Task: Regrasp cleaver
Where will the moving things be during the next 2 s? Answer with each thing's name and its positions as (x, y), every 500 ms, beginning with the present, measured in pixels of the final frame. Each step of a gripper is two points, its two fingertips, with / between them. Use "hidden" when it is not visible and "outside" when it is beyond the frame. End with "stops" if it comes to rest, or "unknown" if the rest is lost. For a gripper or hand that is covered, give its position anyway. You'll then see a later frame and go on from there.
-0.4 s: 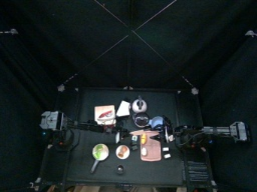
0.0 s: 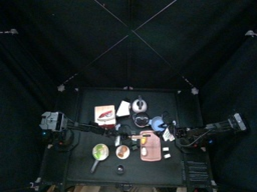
toy cleaver with black handle: (140, 137) (143, 144) stops
robot's left gripper: (132, 140)/(132, 142) (135, 144)/(134, 146) stops
robot's right gripper: (156, 137)/(160, 130) (151, 148)/(151, 140) (151, 147)/(151, 144) (151, 146)/(151, 145) (152, 147)/(152, 146)

